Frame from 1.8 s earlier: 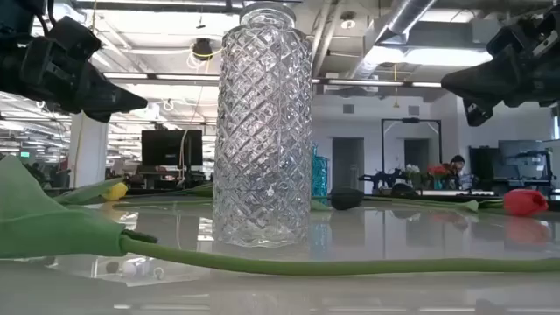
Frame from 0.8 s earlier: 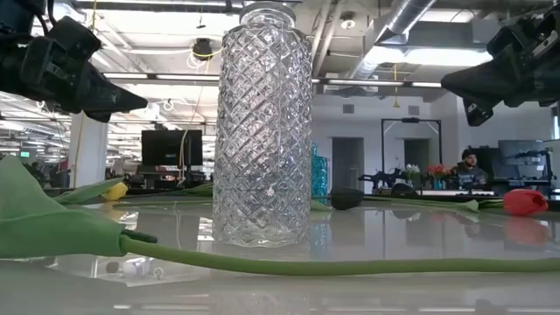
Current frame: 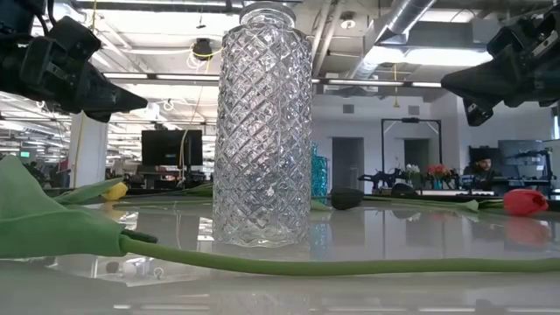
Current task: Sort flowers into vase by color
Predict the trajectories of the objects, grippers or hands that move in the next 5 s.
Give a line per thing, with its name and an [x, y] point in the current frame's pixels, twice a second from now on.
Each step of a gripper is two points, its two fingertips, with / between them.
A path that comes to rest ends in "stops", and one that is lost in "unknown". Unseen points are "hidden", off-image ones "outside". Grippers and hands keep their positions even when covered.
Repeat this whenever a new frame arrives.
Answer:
blue flower bunch: [229, 187] [229, 187] [229, 187] [229, 187] [229, 187] [229, 187] [229, 187] [228, 181] [256, 107] [289, 33] [301, 62]
robot's left gripper: [145, 104]/[145, 104] [152, 93]/[152, 93] [156, 91]/[156, 91] [205, 107]/[205, 107] [186, 144]/[186, 144] [175, 167]/[176, 168] [176, 189]/[176, 192] [185, 196]/[185, 198] [238, 111]/[238, 111] [290, 35]/[291, 34] [305, 77]/[305, 77]
robot's right gripper: [443, 94]/[440, 97] [442, 92]/[439, 96] [427, 85]/[427, 88] [414, 93]/[413, 95] [405, 102]/[404, 106] [405, 110]/[402, 113] [411, 105]/[403, 110] [410, 103]/[402, 109] [405, 94]/[399, 100] [399, 97]/[394, 103] [398, 100]/[393, 106]

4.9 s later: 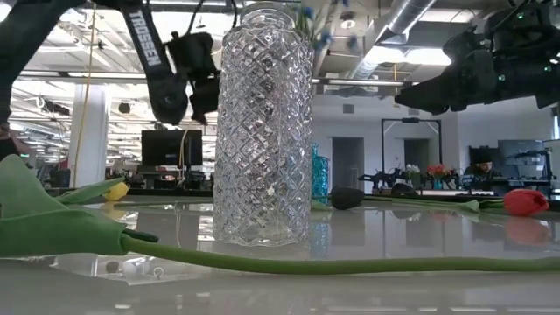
blue flower bunch: [299, 58] [309, 79] [321, 97] [333, 104] [339, 104] stops
blue flower bunch: [39, 215] [39, 215] [39, 215] [39, 215] [39, 215] [39, 215] [39, 215] [39, 215] [46, 211] [97, 116] [155, 93]
robot's left gripper: [304, 71]/[304, 71] [307, 85]/[307, 85] [312, 111]/[313, 107] [308, 113]/[309, 106] [236, 101]/[235, 91] [194, 89]/[181, 73] [91, 153]/[59, 138] [64, 177]/[21, 174] [33, 224]/outside [159, 113]/[157, 113] [217, 100]/[216, 100]
robot's right gripper: [398, 100]/[393, 106] [398, 100]/[393, 105] [398, 100]/[393, 105] [398, 102]/[393, 108] [398, 101]/[393, 106] [396, 72]/[391, 81] [402, 23]/[388, 40] [390, 9]/[374, 30] [416, 16]/[390, 45] [420, 4]/[392, 32] [349, 13]/[343, 33]

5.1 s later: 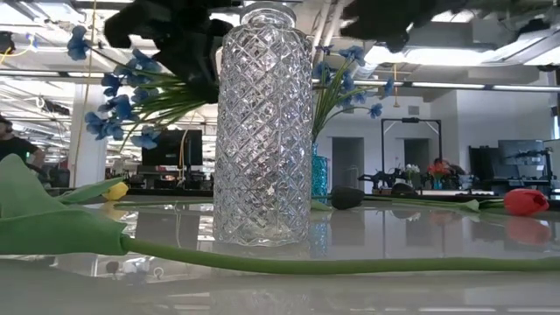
blue flower bunch: [166, 93] [171, 89] [173, 86] [174, 71] [199, 56] [235, 45] [247, 34] [257, 52] [267, 69] [276, 84] [279, 87]
robot's left gripper: [217, 99]/[216, 99] [221, 89]/[219, 89] [221, 85]/[219, 86] [223, 85]/[220, 86] [214, 64]/[204, 76] [159, 38]/[151, 40] [166, 50]/[163, 44] [162, 46]/[156, 38] [163, 52]/[157, 44] [164, 56]/[157, 49] [164, 56]/[157, 49]
robot's right gripper: [339, 31]/[336, 49] [274, 56]/[276, 83] [246, 78]/[252, 109] [248, 83]/[250, 92] [259, 89]/[259, 92] [304, 71]/[305, 73] [281, 71]/[282, 72] [285, 101]/[286, 101] [289, 109]/[290, 109] [288, 115]/[289, 115] [291, 118]/[293, 118]

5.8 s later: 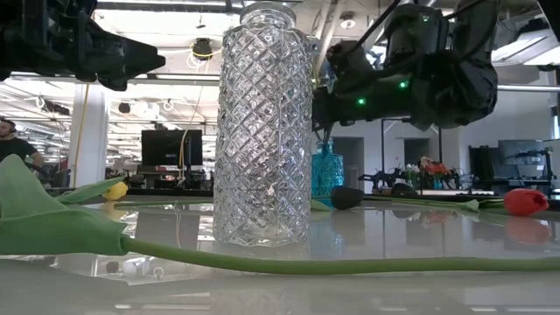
blue flower bunch: [284, 92] [282, 95] [280, 97] [280, 98] [281, 97] [300, 94] [309, 96] stops
robot's left gripper: [164, 59]/[157, 52] [164, 60]/[157, 53] [165, 63]/[159, 55] [180, 126]/[186, 118] [248, 113]/[257, 108] [275, 92]/[282, 94] [224, 71]/[223, 71] [207, 118]/[204, 120] [235, 169]/[236, 170] [222, 191]/[222, 192] [212, 213]/[211, 214]
robot's right gripper: [301, 117]/[307, 116] [304, 104]/[320, 96] [318, 96]/[327, 96] [284, 129]/[284, 129] [321, 46]/[322, 46] [372, 25]/[373, 25] [372, 67]/[372, 66] [413, 131]/[411, 131] [418, 133]/[416, 133] [410, 134]/[408, 134] [416, 141]/[414, 140]

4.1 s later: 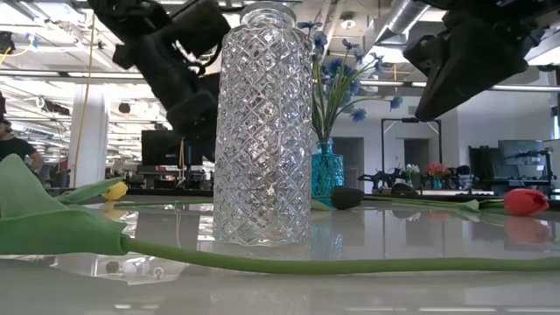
black tulip: [254, 202] [250, 202] [246, 201] [223, 111] [210, 15] [229, 12] hidden hidden [342, 19] [341, 33] [341, 53]
robot's left gripper: [234, 172]/[234, 173] [219, 199]/[219, 199] [207, 213]/[206, 214] [217, 93]/[217, 93] outside outside outside outside [270, 68]/[270, 59] [263, 82]/[263, 74] [263, 83]/[263, 75]
robot's right gripper: [417, 133]/[415, 133] [409, 135]/[407, 134] [434, 150]/[432, 150] [486, 160]/[484, 159] [349, 20]/[348, 22] outside outside outside [328, 38]/[329, 39] [328, 51]/[329, 51] [329, 77]/[330, 78]

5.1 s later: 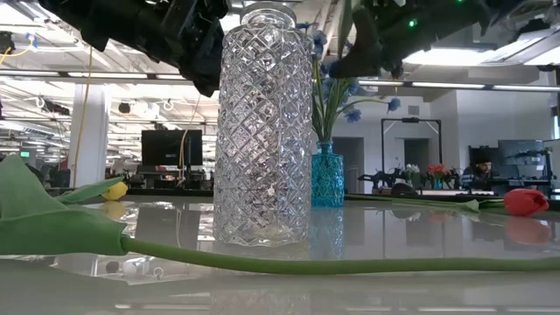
black tulip: [341, 57] [341, 72] [342, 78] [342, 82] stops
robot's left gripper: [263, 83]/[263, 75] [263, 83]/[263, 75] [257, 96]/[257, 88] [232, 123]/[227, 111] [191, 123]/[179, 108] [199, 118]/[189, 105] [218, 121]/[214, 118] [224, 146]/[224, 146] [227, 149]/[222, 149] [223, 155]/[219, 155] [223, 155]/[219, 155]
robot's right gripper: [329, 83]/[330, 84] [328, 95]/[330, 97] [344, 103]/[351, 108] [388, 93]/[389, 105] [482, 44]/[462, 75] outside outside [511, 143]/[491, 142] [430, 170]/[431, 170] [414, 204]/[413, 204] [404, 208]/[403, 206]

